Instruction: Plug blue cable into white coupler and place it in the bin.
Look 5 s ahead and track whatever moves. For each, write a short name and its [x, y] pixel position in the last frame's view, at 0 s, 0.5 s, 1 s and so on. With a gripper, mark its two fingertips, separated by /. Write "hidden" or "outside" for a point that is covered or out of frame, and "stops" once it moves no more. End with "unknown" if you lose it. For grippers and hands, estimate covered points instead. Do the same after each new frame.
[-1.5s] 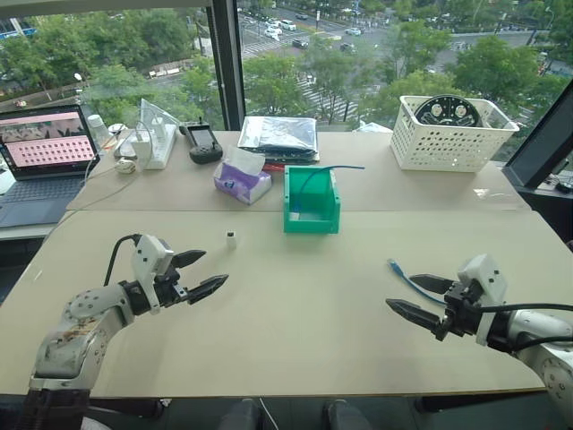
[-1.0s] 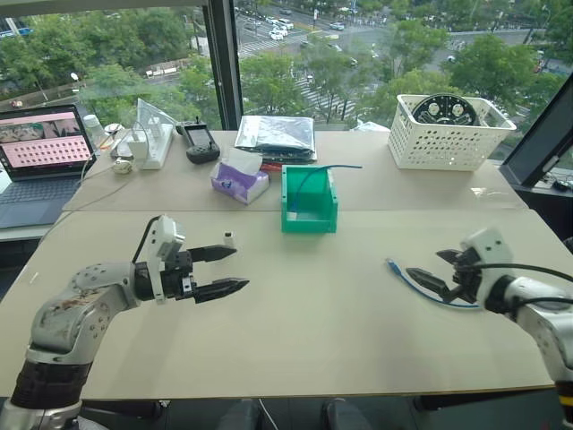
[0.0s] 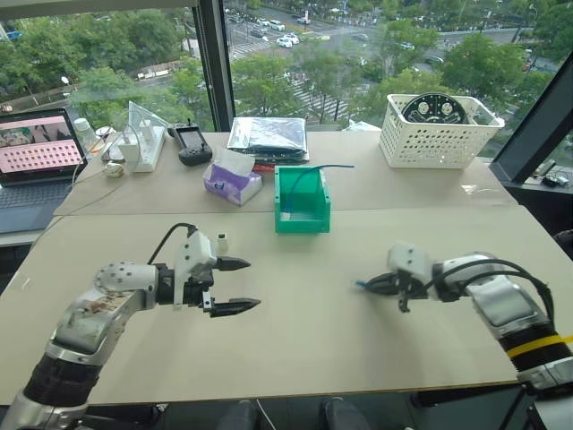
blue network cable: [404, 288] [378, 285] [352, 282] [347, 281] [355, 276] [375, 263] [368, 262] [371, 265] stops
left gripper: [251, 264]/[261, 301] [272, 271]/[281, 308] [293, 277]/[300, 314] [304, 288]/[308, 312] [317, 291]/[319, 299] [339, 279]/[344, 285] [335, 278]/[338, 284] [338, 279]/[342, 287] stops
right gripper: [364, 288]/[367, 283] [347, 291]/[349, 272] [330, 294]/[330, 261] [338, 289]/[345, 255] [347, 290]/[359, 266] [346, 299]/[357, 297] [347, 279]/[355, 273] [336, 267]/[346, 265] [344, 271]/[352, 270] [342, 276]/[348, 274] [342, 276]/[348, 273]

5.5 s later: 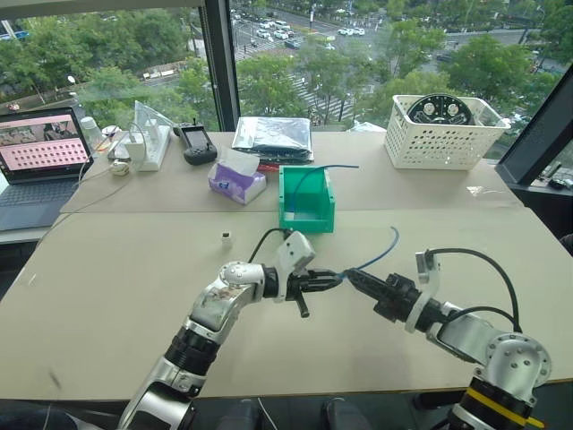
blue network cable: [373, 258] [379, 233] [363, 223] [366, 224] [363, 229] [347, 243] [344, 252] [344, 248] [343, 245] [341, 248] [340, 254]
white coupler: [230, 239] [230, 239] [230, 239] [234, 239] [256, 252] [299, 283] [307, 291] [310, 290] [314, 291] stops
left gripper: [338, 274]/[343, 281] [243, 258]/[261, 280] [202, 246]/[235, 253] [225, 237]/[248, 241] [257, 249]/[268, 252] [305, 281]/[312, 291] [313, 289]/[321, 301] [315, 289]/[321, 300] [317, 289]/[324, 300] stops
right gripper: [345, 272]/[350, 270] [349, 247]/[355, 244] [333, 242]/[338, 238] [336, 243]/[341, 240] [332, 251]/[337, 247] [317, 269]/[322, 264] [317, 280]/[321, 276] [318, 280]/[323, 276] [319, 283]/[324, 279] stops

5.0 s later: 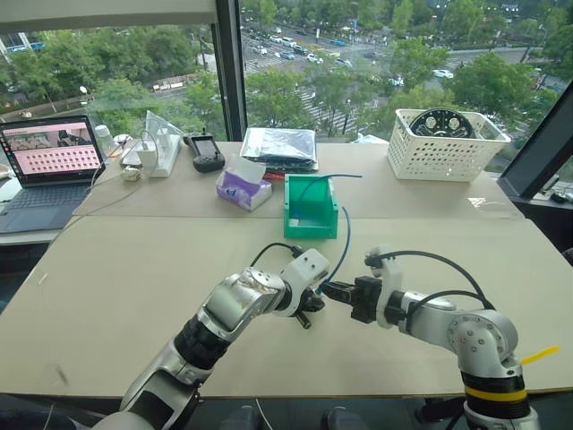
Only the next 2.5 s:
blue network cable: [340, 254] [357, 228] [378, 194] [371, 161] [328, 173] [312, 176]
white coupler: [315, 296] [325, 269] [337, 235] [329, 211] [311, 209] [305, 208]
left gripper: [318, 294]/[325, 305] [307, 290]/[318, 303] [294, 286]/[309, 300] [286, 276]/[304, 292] [275, 256]/[296, 267] [251, 241]/[272, 247]
right gripper: [320, 288]/[325, 283] [333, 259]/[338, 255] [349, 224]/[354, 219] [342, 195]/[347, 190] [318, 175]/[337, 169] [351, 216]/[375, 204]

